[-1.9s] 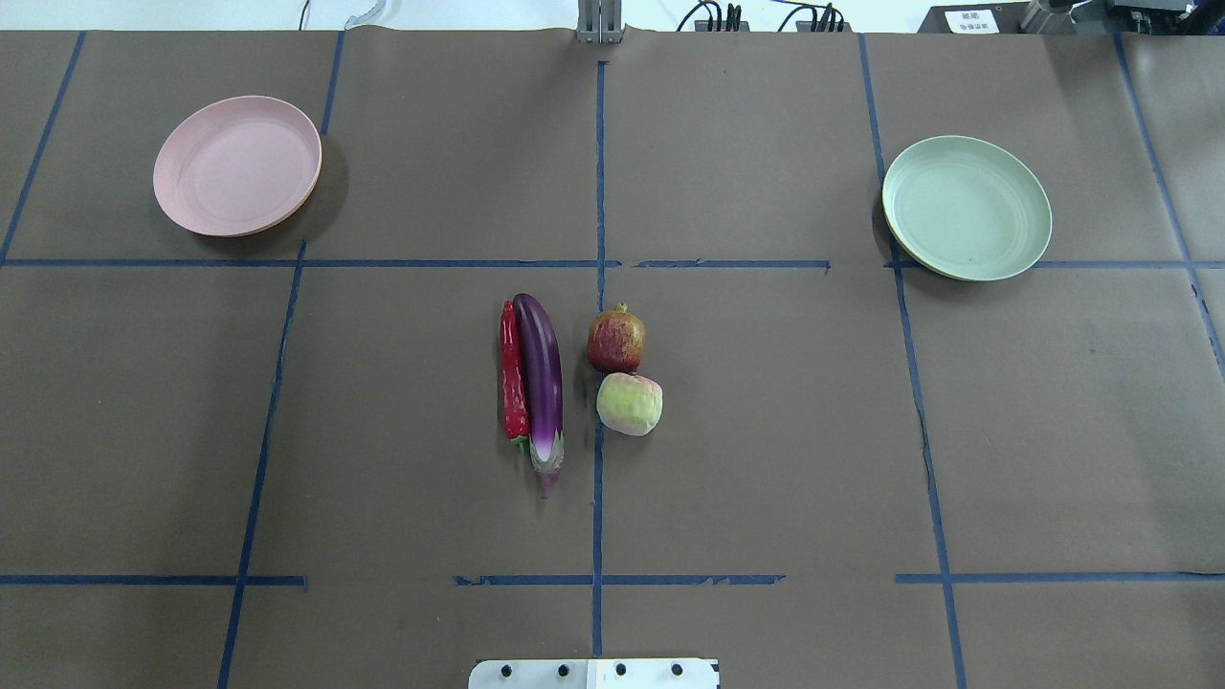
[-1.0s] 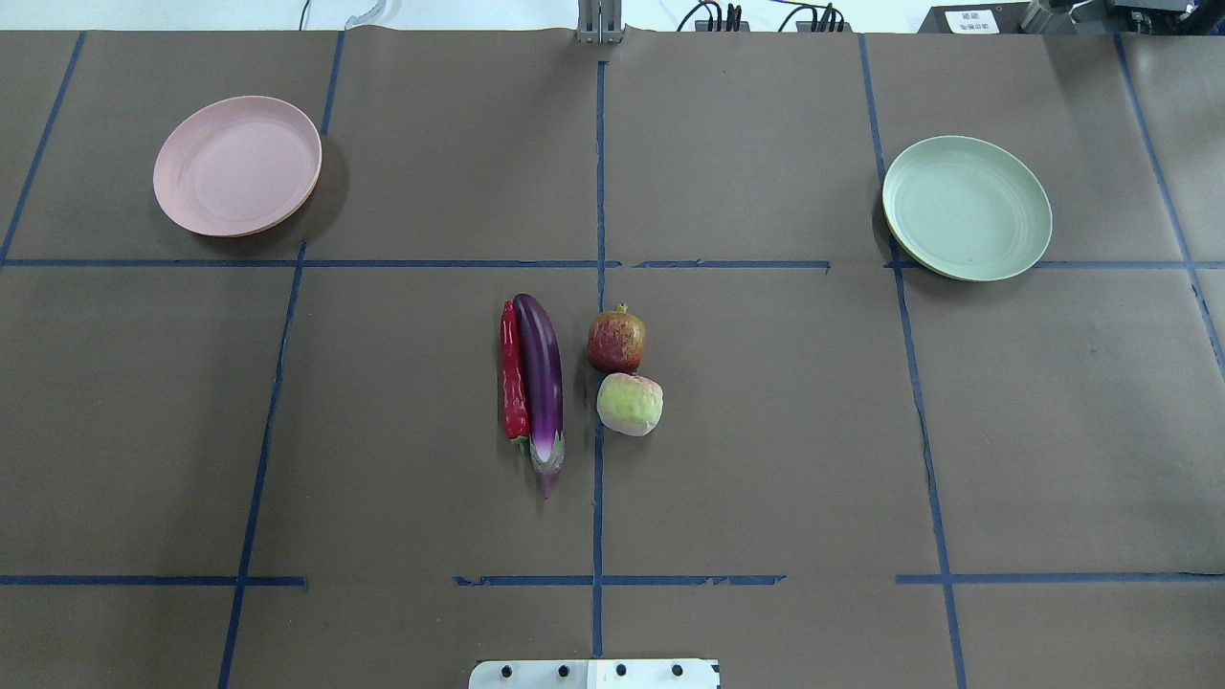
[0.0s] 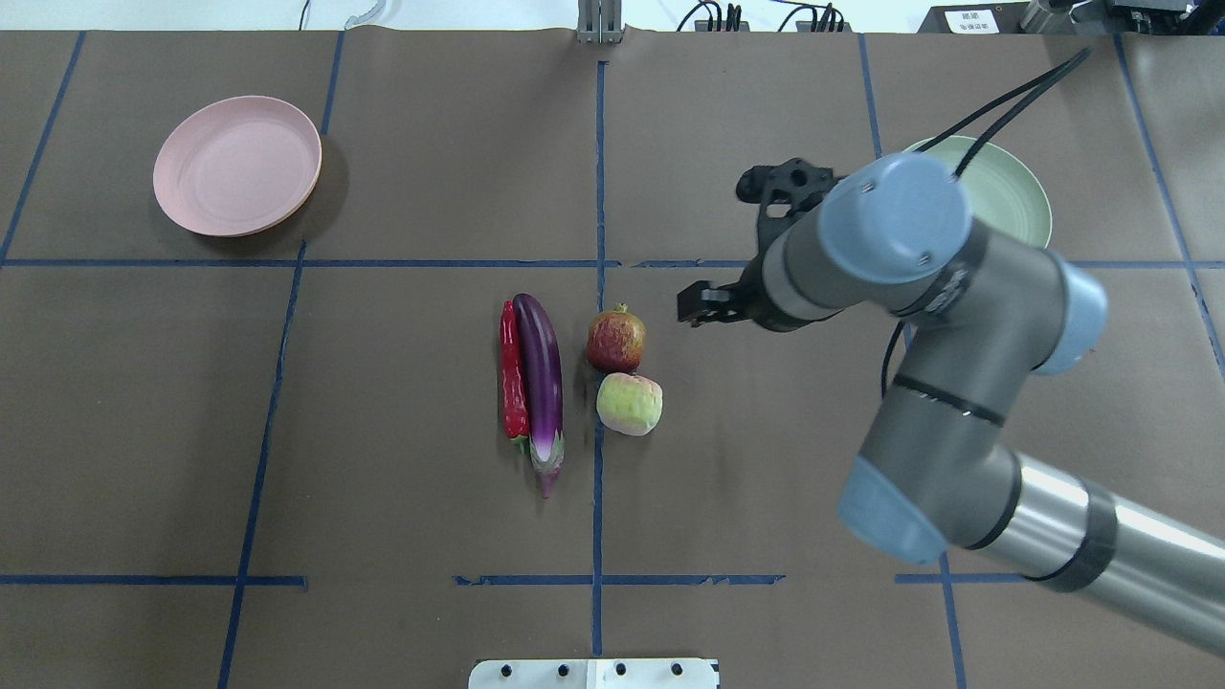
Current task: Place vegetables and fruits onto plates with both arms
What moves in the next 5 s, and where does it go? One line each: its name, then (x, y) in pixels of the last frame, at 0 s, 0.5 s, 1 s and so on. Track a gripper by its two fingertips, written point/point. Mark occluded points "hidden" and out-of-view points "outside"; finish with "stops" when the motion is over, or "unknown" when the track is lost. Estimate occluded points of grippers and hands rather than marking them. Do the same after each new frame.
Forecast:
pale green peach: (630, 404) (630, 404) (630, 404) hidden (639, 392) (728, 309) (878, 220) (973, 201) (988, 229) (972, 242) (967, 238)
robot's right gripper: (698, 319)/(774, 318) (595, 359)/(671, 361) (596, 381)/(669, 381) (591, 399)/(662, 397) (595, 401)/(657, 399) (676, 316)/(744, 307) (851, 210)/(911, 190) (954, 208)/(1002, 187) (969, 221)/(1023, 198) (906, 196)/(966, 179) (701, 235)/(770, 233)

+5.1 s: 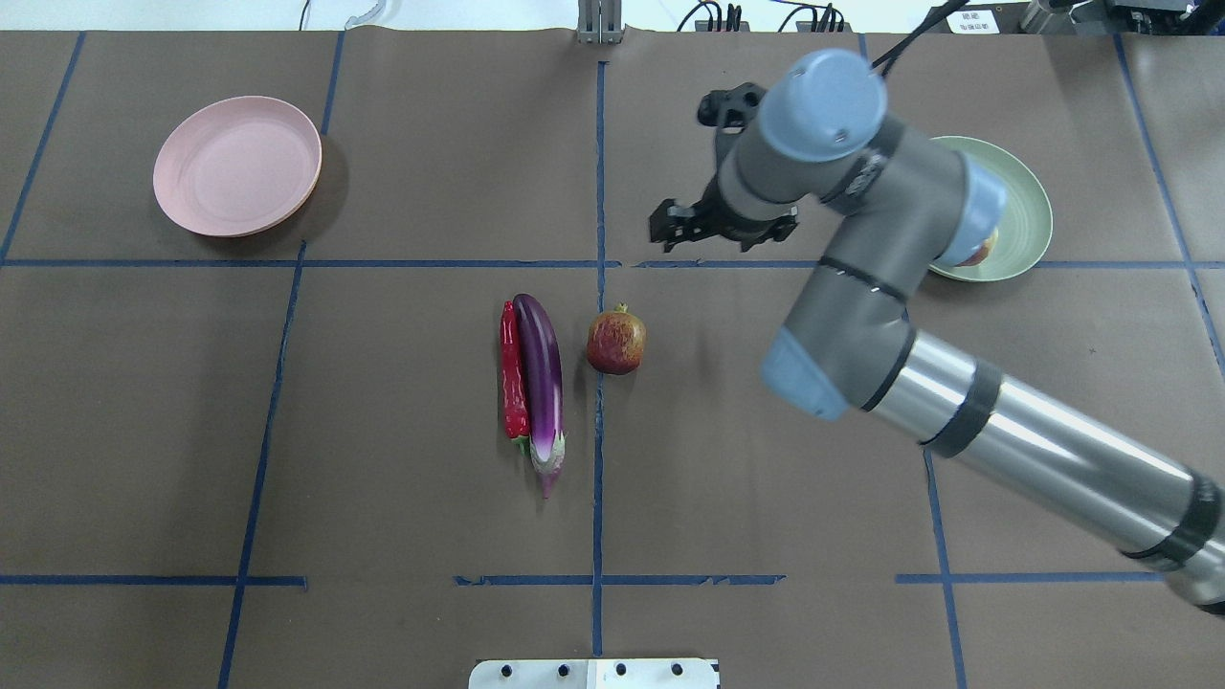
red pomegranate: (616, 341) (616, 341) (614, 341) (621, 326) (715, 222) (911, 149) (993, 154) (1009, 178) (1011, 182) stops
robot's right gripper: (675, 245)/(745, 244) (566, 325)/(640, 327) (577, 349)/(648, 348) (583, 335)/(638, 335) (684, 226)/(737, 221) (896, 154)/(942, 137) (979, 166)/(1018, 149) (988, 182)/(1037, 164) (1067, 130)/(1128, 117) outside outside

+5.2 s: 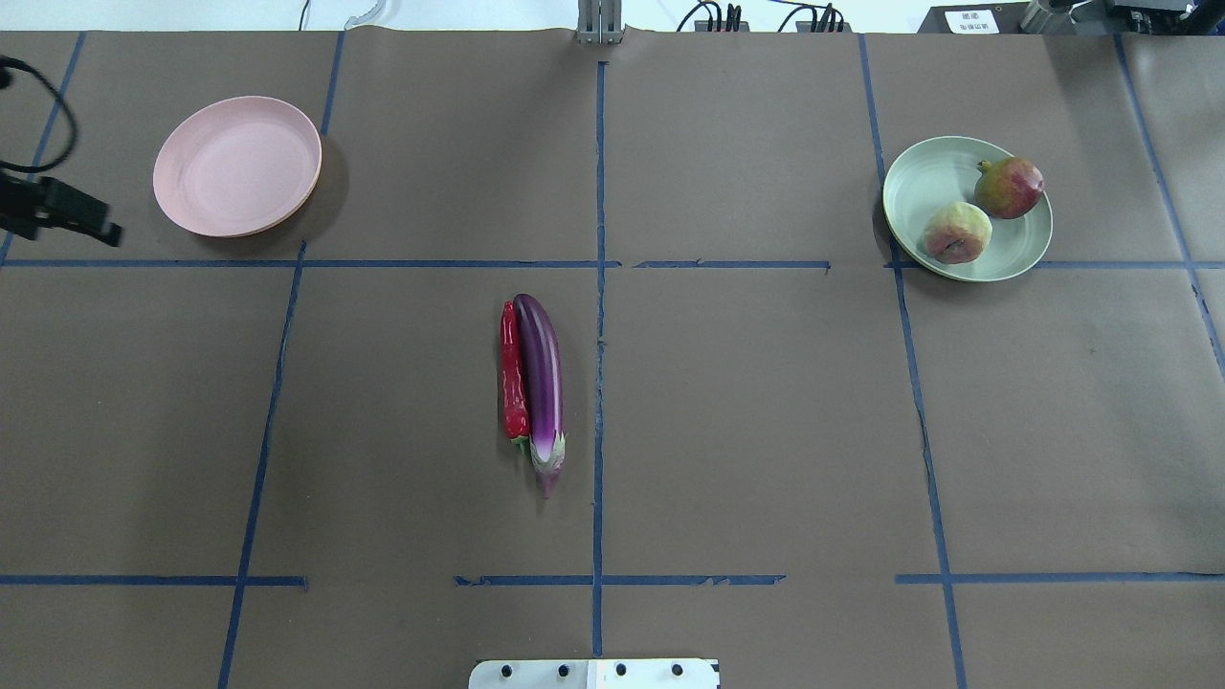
purple eggplant: (542, 390) (542, 390) (542, 390) (543, 390) (545, 390) (545, 390) (545, 390) (545, 390) (523, 357) (477, 288) (407, 207)
robot's left gripper: (31, 233)/(107, 240) (319, 326)/(393, 322) (471, 406)/(540, 394) (515, 432)/(574, 420) (525, 443)/(581, 431) (529, 449)/(586, 437) (532, 451)/(588, 439) (539, 451)/(590, 438) (546, 445)/(583, 436) (545, 391)/(571, 384) (408, 261)/(435, 253)

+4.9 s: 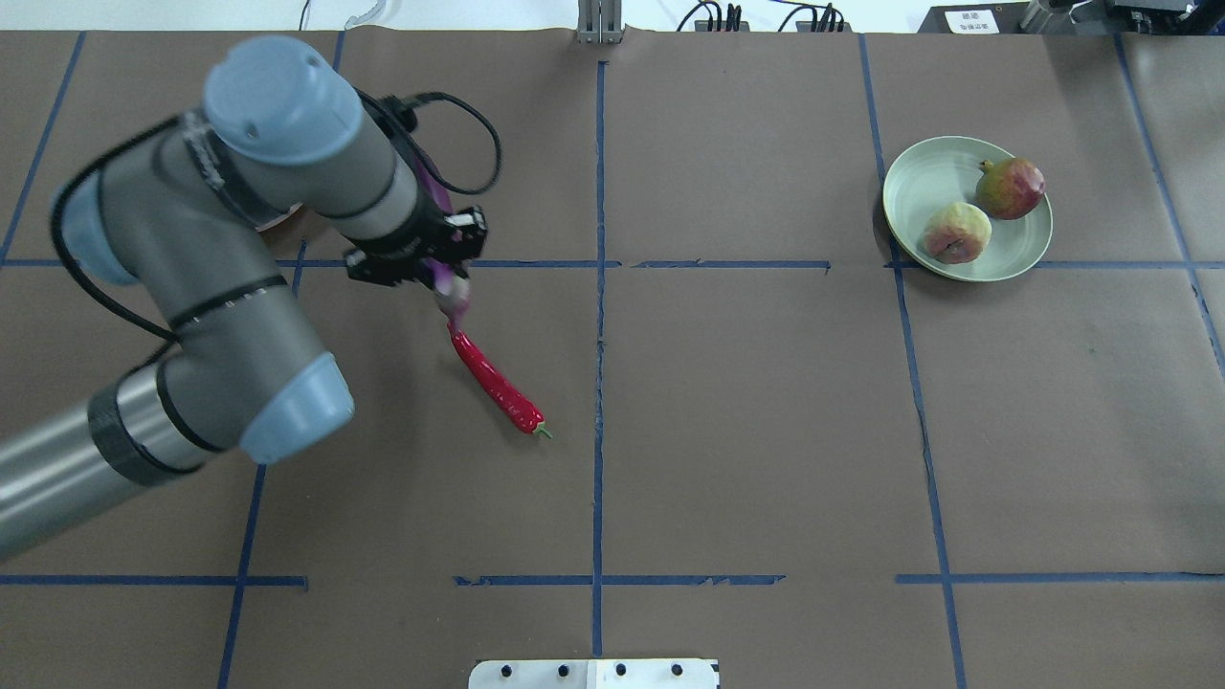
purple eggplant: (438, 230) (342, 173) (284, 149) (272, 138) stops
red chili pepper: (496, 383) (496, 383) (496, 383) (496, 383) (496, 383) (496, 383) (496, 383) (487, 374) (396, 260) (240, 158) (217, 181)
robot's left gripper: (440, 286)/(466, 277) (283, 188)/(304, 186) (250, 185)/(272, 184) (238, 174)/(303, 169) (332, 239)/(404, 218) (448, 390)/(511, 353) (477, 440)/(535, 404) (498, 418)/(519, 406) (400, 307)/(423, 302) (227, 199)/(251, 200) (188, 183)/(222, 185)

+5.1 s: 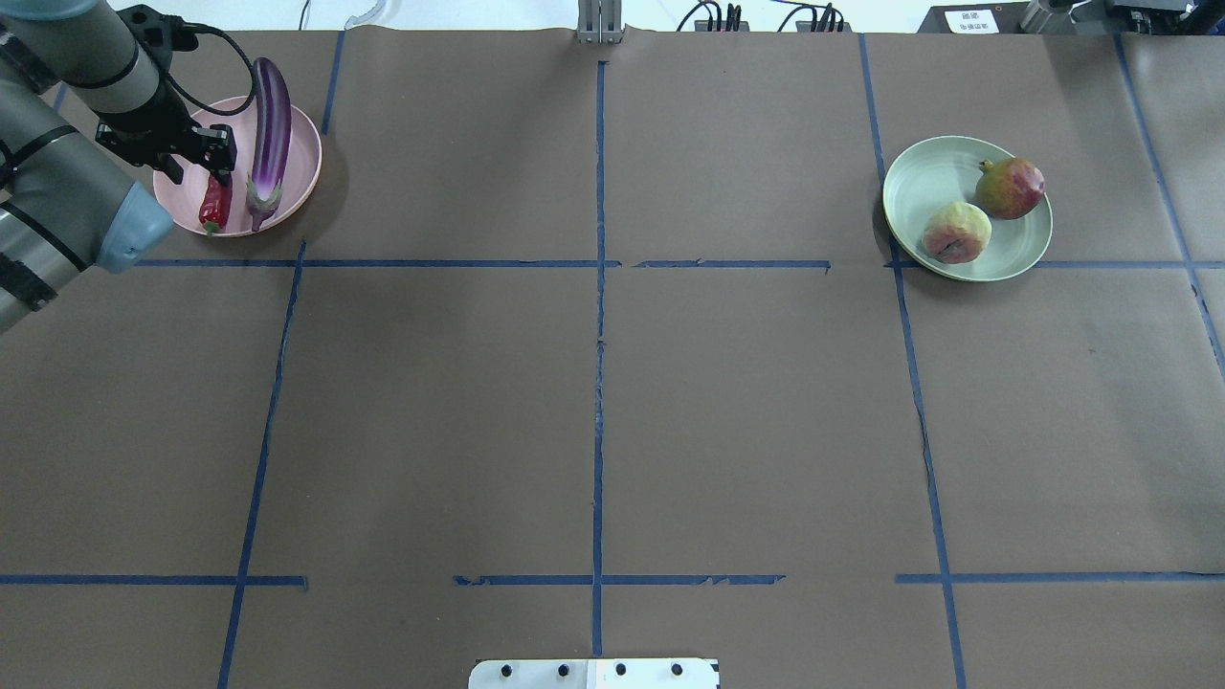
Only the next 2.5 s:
robot's left gripper: (187, 182)/(226, 184) (114, 168)/(185, 172) outside outside outside outside

